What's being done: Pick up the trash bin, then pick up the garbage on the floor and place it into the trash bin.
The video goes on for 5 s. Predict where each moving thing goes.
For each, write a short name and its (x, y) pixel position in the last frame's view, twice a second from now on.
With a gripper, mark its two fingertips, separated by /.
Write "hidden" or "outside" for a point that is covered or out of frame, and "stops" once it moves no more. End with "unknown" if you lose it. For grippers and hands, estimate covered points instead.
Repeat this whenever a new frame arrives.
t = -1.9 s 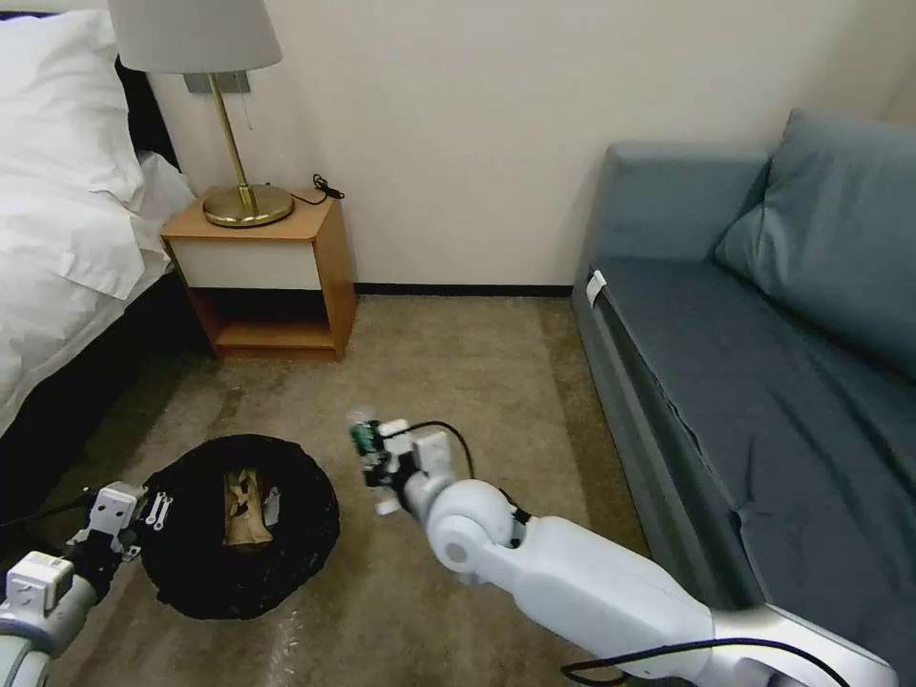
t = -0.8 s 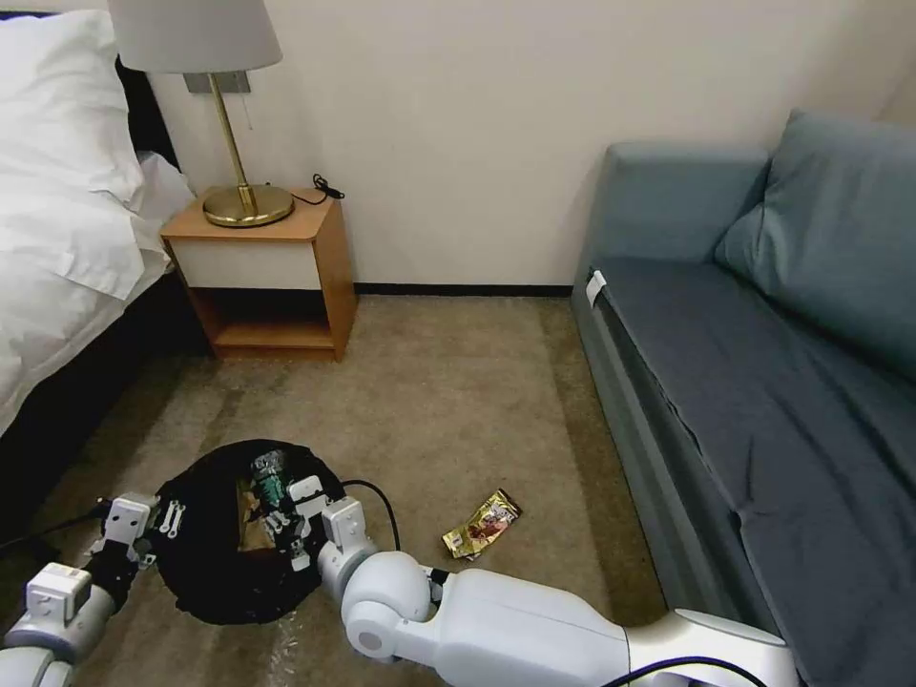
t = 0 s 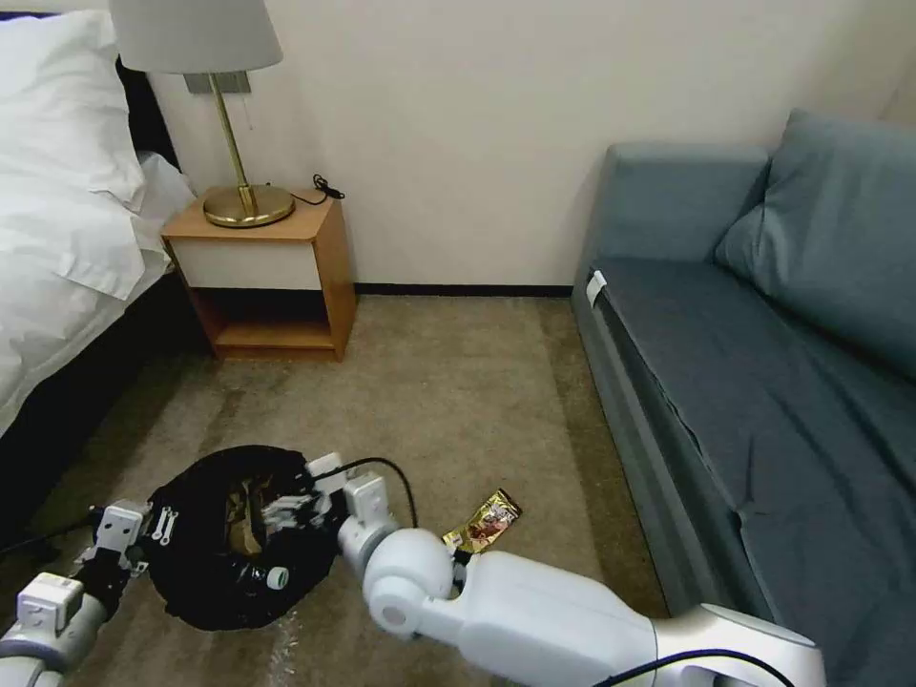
trash bin with black liner: (242, 538) (240, 544) (238, 548) (238, 552) (239, 555) (243, 560) (243, 563) (243, 565) stops
plastic bottle with green label: (246, 575) (242, 581) (239, 585) (240, 589) (241, 593) (246, 597) (246, 601) stops
yellow snack wrapper: (482, 524) (482, 524) (482, 524) (482, 524) (482, 524) (482, 524) (482, 524) (485, 521) (490, 515) (495, 510) (445, 485)
robot's left gripper: (179, 484)/(183, 485) (174, 488)/(178, 489) (171, 491)/(175, 493) (172, 496)/(177, 498) (174, 499)/(178, 501) (176, 503)/(180, 504) (173, 506)/(178, 508) stops
robot's right gripper: (323, 467)/(260, 494) (431, 448)/(382, 463) (492, 477)/(447, 491) (514, 513)/(471, 527) (507, 525)/(463, 540) (492, 535)/(448, 551) (488, 536)/(445, 553) (489, 530)/(454, 545) (478, 537)/(465, 542) (472, 544)/(472, 544) (437, 524)/(436, 524)

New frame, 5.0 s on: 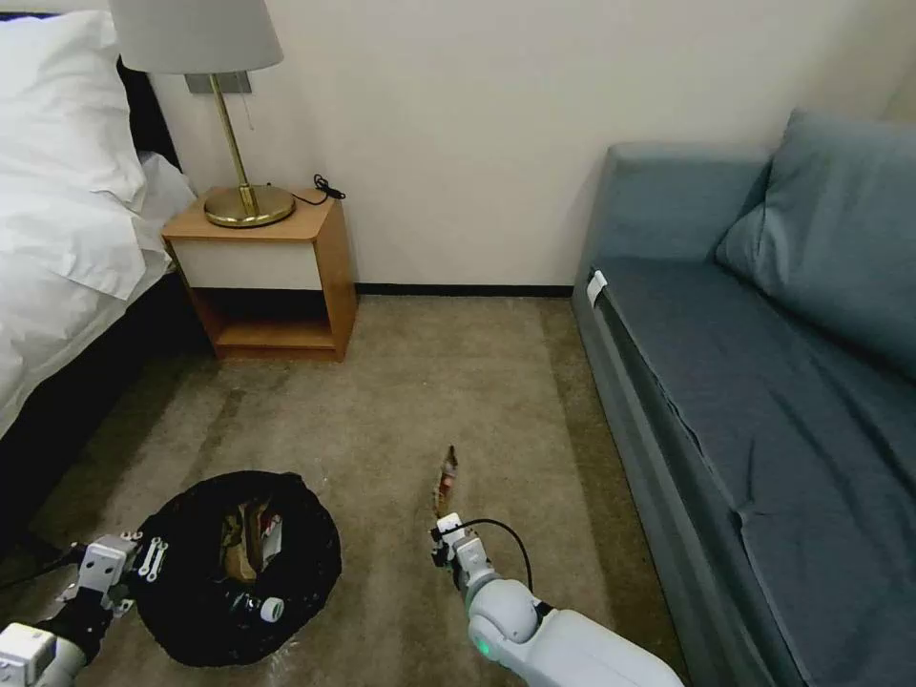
trash bin with black liner: (238, 568) (243, 558) (253, 542) (276, 520) (287, 513) (283, 512) (276, 514) (271, 510) (263, 504) (252, 497) (241, 489)
plastic bottle with green label: (242, 604) (248, 593) (258, 578) (283, 554) (295, 547) (291, 545) (286, 547) (284, 541) (281, 530) (277, 515) (273, 501)
yellow snack wrapper: (445, 485) (437, 464) (388, 447) (335, 482) (304, 511) (303, 497) (319, 479) (317, 492) (308, 490) (295, 478) (282, 467)
robot's left gripper: (172, 511)/(177, 512) (177, 506)/(181, 507) (187, 493)/(191, 494) (211, 472)/(215, 474) (231, 470)/(235, 470) (215, 468)/(219, 469) (213, 470)/(217, 471) (208, 472)/(212, 472) (177, 472)/(181, 471) (173, 464)/(176, 463) (163, 490)/(166, 488)
robot's right gripper: (437, 524)/(436, 524) (433, 509)/(433, 509) (391, 492)/(391, 492) (345, 528)/(345, 529) (302, 568)/(302, 568) (323, 534)/(323, 534) (352, 488)/(330, 498) (359, 472)/(305, 495) (450, 421)/(399, 430) (520, 433)/(470, 440) (543, 446)/(493, 451)

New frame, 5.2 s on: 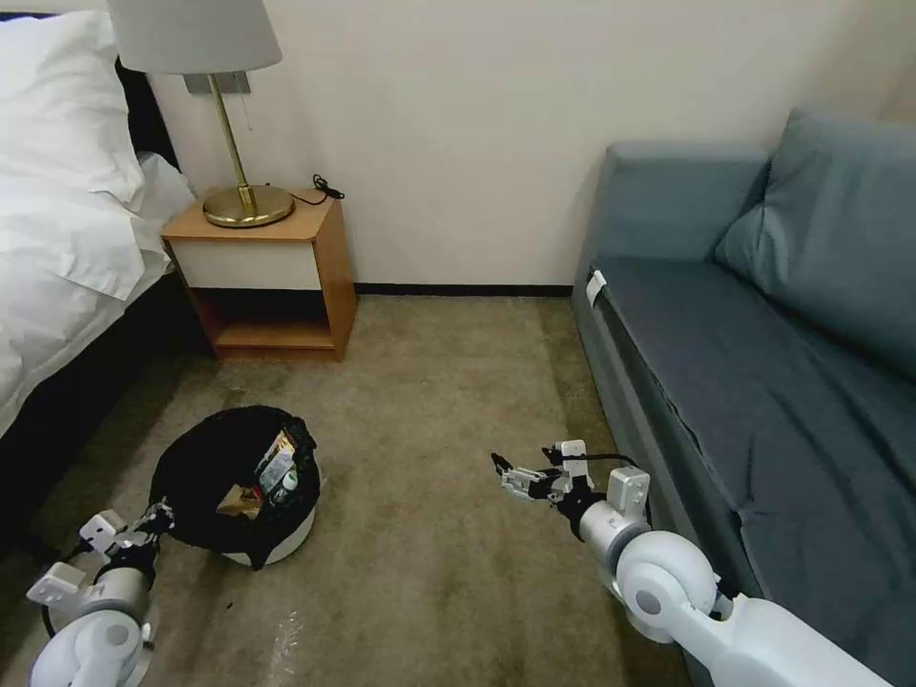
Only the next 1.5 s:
yellow snack wrapper: (276, 462) (267, 461) (258, 460) (249, 459)
robot's left gripper: (166, 496)/(168, 494) (149, 504)/(171, 484) (96, 502)/(157, 474) (125, 471)/(195, 462)
robot's right gripper: (544, 452)/(494, 457) (554, 466)/(503, 470) (558, 460)/(507, 463) (585, 436)/(531, 436)

